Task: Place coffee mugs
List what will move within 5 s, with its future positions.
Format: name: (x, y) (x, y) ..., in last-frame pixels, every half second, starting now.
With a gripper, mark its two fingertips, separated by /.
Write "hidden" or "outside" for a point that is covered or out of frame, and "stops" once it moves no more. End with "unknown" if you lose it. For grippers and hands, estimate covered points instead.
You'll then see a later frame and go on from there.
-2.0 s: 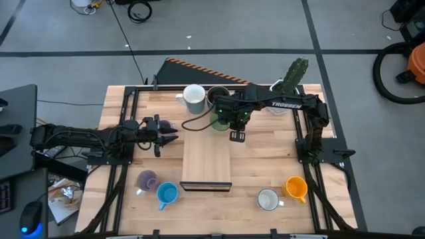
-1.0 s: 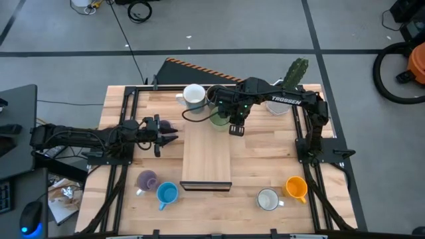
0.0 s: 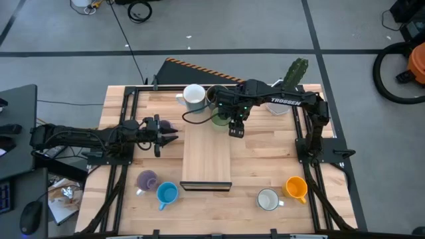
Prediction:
robot's left gripper: (178, 131)/(178, 136) (178, 132)/(178, 137) (178, 132)/(178, 137) (178, 132)/(178, 137) (166, 135)/(168, 140) (151, 142)/(154, 146) (151, 156)/(153, 161) (144, 147)/(148, 152) (149, 132)/(151, 135) (149, 132)/(150, 133) (150, 127)/(150, 127)
robot's right gripper: (234, 130)/(235, 120) (236, 127)/(238, 116) (239, 126)/(241, 114) (248, 128)/(250, 117) (251, 132)/(253, 121) (249, 135)/(249, 123) (246, 137)/(247, 125) stops

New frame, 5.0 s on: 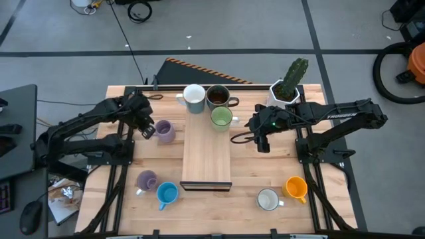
lilac mug with lilac handle: (164, 131) (164, 131) (164, 131) (164, 132) (165, 133) (165, 134) (165, 134) (167, 131) (173, 129) (180, 127) (185, 125)
robot's left gripper: (150, 127)/(150, 127) (149, 127)/(151, 130) (149, 129)/(152, 134) (151, 134)/(153, 138) (155, 139)/(156, 140) (156, 140)/(157, 141) (156, 139)/(156, 141) (156, 134)/(157, 135) (157, 126)/(157, 128) (167, 129)/(167, 131) (183, 125)/(182, 127)

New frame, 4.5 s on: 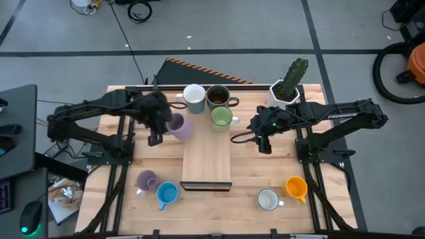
lilac mug with lilac handle: (180, 127) (185, 125) (190, 122) (195, 119) stops
robot's left gripper: (167, 129)/(167, 131) (183, 125)/(182, 127) (182, 119)/(182, 121) (184, 116)/(184, 120) (182, 113)/(182, 117) (184, 112)/(184, 117) (181, 109)/(182, 115) (161, 132)/(161, 138) (149, 158)/(149, 163) (148, 174)/(149, 180) (142, 183)/(145, 187)

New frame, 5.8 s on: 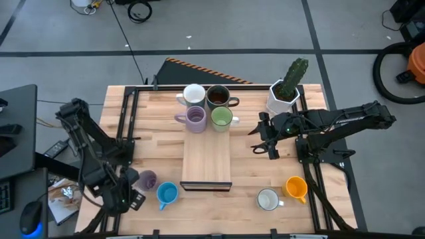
purple mug with white handle: (147, 181) (147, 181) (147, 181) (147, 181) (147, 181) (148, 180) (150, 176) (152, 172) (151, 166) (149, 158) (156, 150)
robot's left gripper: (131, 196)/(135, 199) (131, 196)/(135, 199) (130, 193)/(138, 198) (131, 195)/(138, 200) (132, 195)/(138, 200) (135, 191)/(141, 196) (143, 190)/(146, 193) (146, 187)/(147, 188) (146, 174)/(147, 175) (143, 165)/(144, 167) (144, 158)/(145, 160)
robot's right gripper: (251, 147)/(248, 136) (250, 148)/(248, 136) (250, 148)/(248, 137) (250, 148)/(248, 137) (251, 149)/(248, 138) (251, 150)/(248, 138) (251, 150)/(248, 138) (251, 150)/(248, 138) (251, 151)/(248, 139) (248, 143)/(246, 131) (246, 133)/(246, 124)

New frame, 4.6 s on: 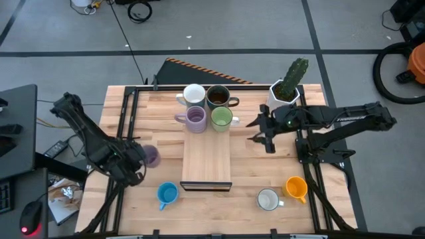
purple mug with white handle: (149, 157) (157, 148) (166, 140) (180, 138) (190, 137) (192, 136) stops
robot's left gripper: (141, 163)/(142, 165) (147, 157)/(147, 159) (159, 146)/(159, 147) (173, 140)/(172, 142) (181, 136)/(180, 137) (182, 135)/(182, 137) (184, 134)/(183, 137) (185, 132)/(183, 139) (181, 128)/(181, 137) (179, 125)/(179, 134) (175, 124)/(174, 134)
robot's right gripper: (247, 139)/(246, 127) (245, 132)/(246, 123) stops

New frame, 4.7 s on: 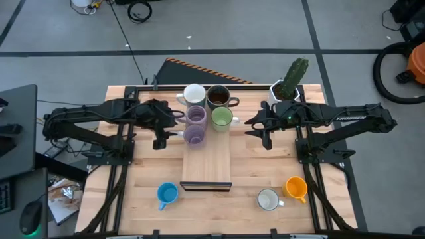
robot's left gripper: (177, 125)/(177, 134) (177, 129)/(176, 138) (179, 136)/(178, 144) (178, 136)/(178, 144) (178, 142)/(177, 150) (178, 140)/(177, 148) stops
robot's right gripper: (244, 133)/(244, 124) (244, 133)/(244, 124) (246, 131)/(246, 122) (246, 133)/(247, 124) (237, 146)/(237, 137) (224, 163)/(224, 153) (212, 157)/(213, 148) (207, 147)/(209, 138) (204, 144)/(206, 134) (204, 144)/(206, 135) (208, 148)/(210, 139)

